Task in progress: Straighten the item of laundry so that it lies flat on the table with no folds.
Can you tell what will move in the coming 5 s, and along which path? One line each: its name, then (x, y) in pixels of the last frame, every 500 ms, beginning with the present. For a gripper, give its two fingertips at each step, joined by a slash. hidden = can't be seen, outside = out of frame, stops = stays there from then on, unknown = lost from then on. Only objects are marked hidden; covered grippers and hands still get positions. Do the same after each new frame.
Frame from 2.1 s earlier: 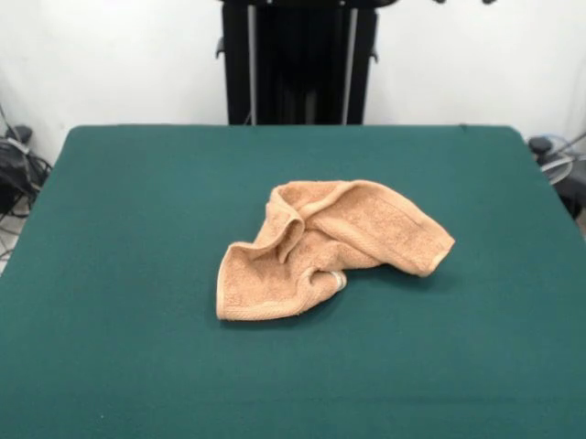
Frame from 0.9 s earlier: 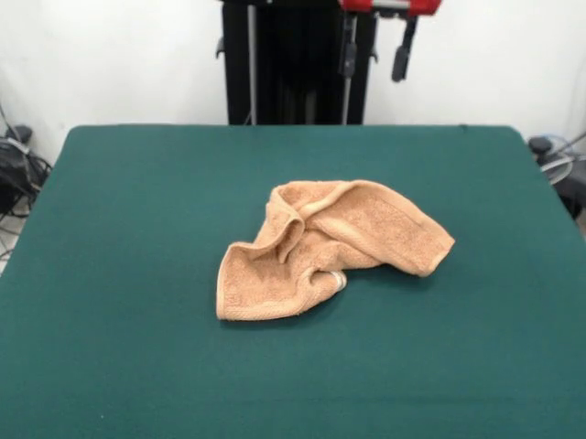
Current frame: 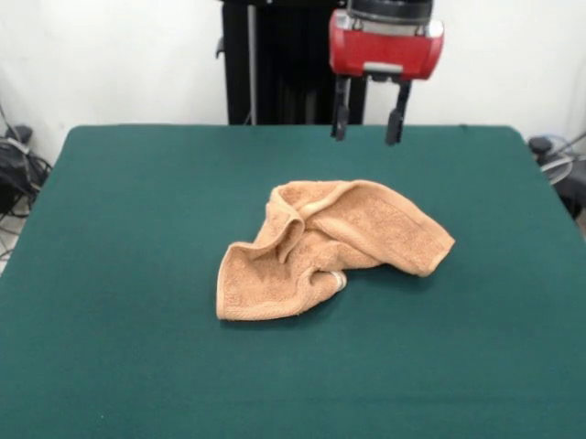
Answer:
gripper: (387, 145)/(347, 142) (375, 185)/(335, 181) (362, 215)/(318, 210) (326, 219)/(281, 211) (303, 227)/(258, 219) (295, 246)/(253, 239) (288, 250)/(248, 243) (301, 230)/(264, 224) (342, 200)/(307, 196) (339, 191)/(306, 186) (328, 203)/(295, 198)

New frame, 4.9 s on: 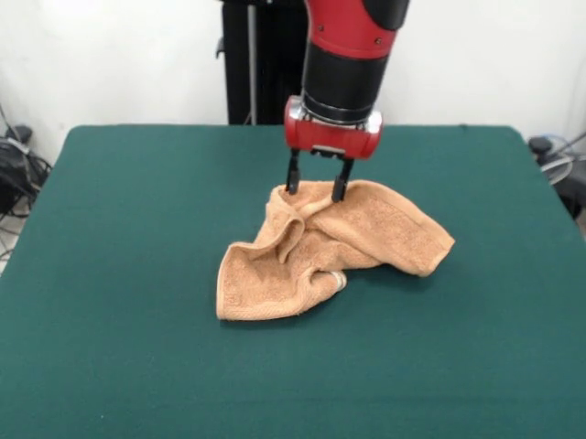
peach towel: (328, 246) (326, 245) (325, 245) (325, 244) (325, 243) (324, 243) (323, 242) (320, 241) (320, 241) (316, 238) (311, 235)
gripper: (332, 200)/(298, 195) (302, 221)/(269, 215) (293, 234)/(260, 227) (298, 230)/(266, 224) (298, 230)/(267, 224) (295, 238)/(265, 232) (288, 245)/(258, 238) (265, 241)/(264, 241) (263, 239)/(262, 238) (257, 224)/(256, 223) (252, 215)/(252, 214)

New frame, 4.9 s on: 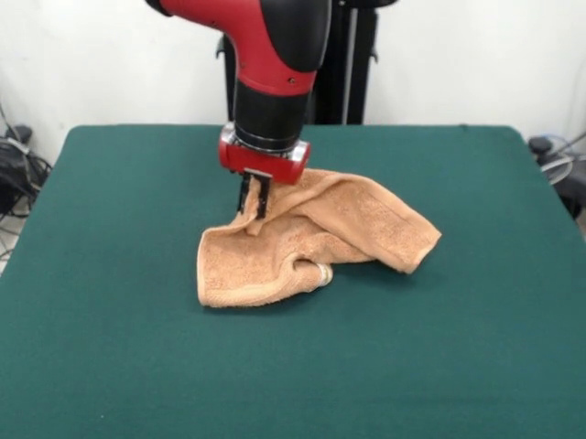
gripper: (253, 215)/(252, 215) (255, 211)/(254, 210) (271, 202)/(270, 202) (275, 214)/(239, 208) (230, 247)/(189, 244) (294, 245)/(253, 247) (390, 222)/(353, 225) (402, 205)/(368, 207) (381, 200)/(347, 200) (364, 213)/(331, 211) (337, 228)/(304, 224)

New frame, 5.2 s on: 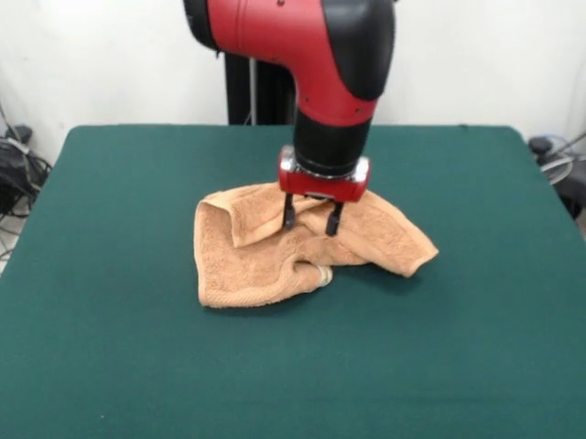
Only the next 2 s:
peach towel: (305, 241) (297, 245) (295, 247) (295, 247) (302, 225)
gripper: (325, 234)/(294, 230) (316, 248)/(285, 243) (312, 253)/(281, 248) (311, 254)/(280, 249) (322, 233)/(294, 224)

